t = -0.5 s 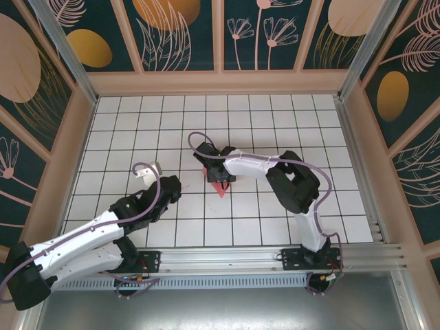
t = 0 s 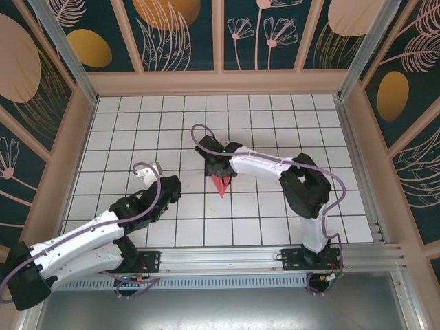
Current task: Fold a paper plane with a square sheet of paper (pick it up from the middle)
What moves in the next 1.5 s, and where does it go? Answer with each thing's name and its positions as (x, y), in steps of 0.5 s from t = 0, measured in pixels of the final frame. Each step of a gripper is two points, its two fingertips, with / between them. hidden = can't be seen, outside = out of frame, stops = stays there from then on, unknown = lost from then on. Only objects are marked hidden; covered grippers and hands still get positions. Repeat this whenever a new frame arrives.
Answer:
robot's left gripper: (167, 182)/(175, 179) (151, 177)/(169, 171) (114, 170)/(138, 157) (111, 169)/(135, 160)
robot's right gripper: (213, 169)/(229, 168) (265, 143)/(284, 148) (300, 150)/(317, 155) (301, 152)/(318, 154)

